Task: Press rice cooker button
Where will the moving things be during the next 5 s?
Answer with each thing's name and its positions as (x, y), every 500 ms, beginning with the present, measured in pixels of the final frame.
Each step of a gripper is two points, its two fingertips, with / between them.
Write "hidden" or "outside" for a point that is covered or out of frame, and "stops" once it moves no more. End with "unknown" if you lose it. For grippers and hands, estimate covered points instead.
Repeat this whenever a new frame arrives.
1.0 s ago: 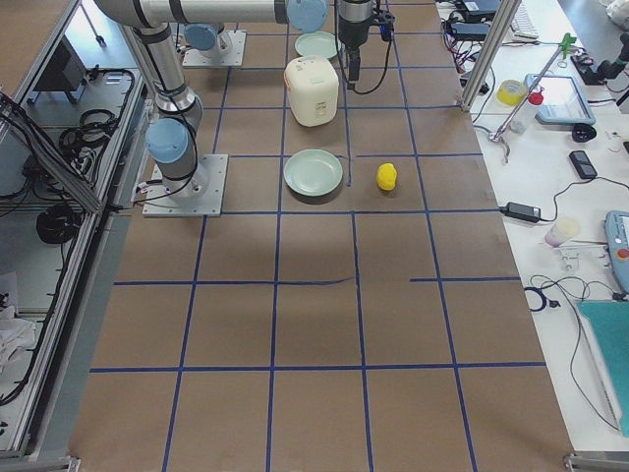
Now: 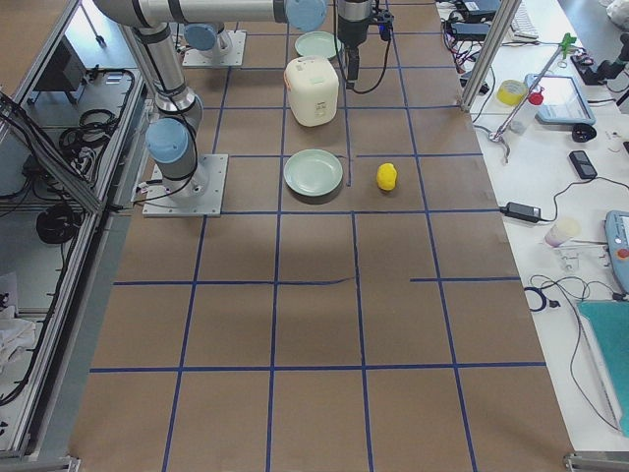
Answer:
black robot gripper: (352, 84)/(352, 82) (350, 82)/(350, 80) (349, 79)/(349, 77) (347, 77)/(347, 75) (338, 63)/(338, 61) (329, 60)/(329, 58) (326, 71)/(326, 69) (324, 76)/(324, 74) stops

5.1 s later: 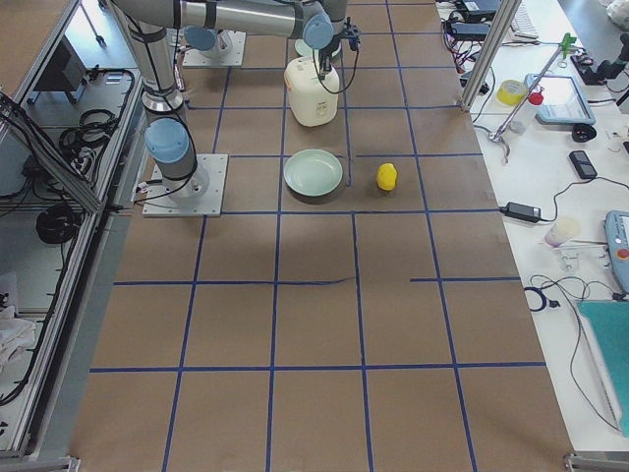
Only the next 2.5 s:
cream rice cooker: (312, 90) (312, 85) (312, 79) stops
black robot gripper: (323, 79)/(323, 77) (329, 60)/(329, 58) (334, 41)/(334, 39) (341, 40)/(341, 38) (349, 58)/(349, 56) (357, 75)/(357, 73)

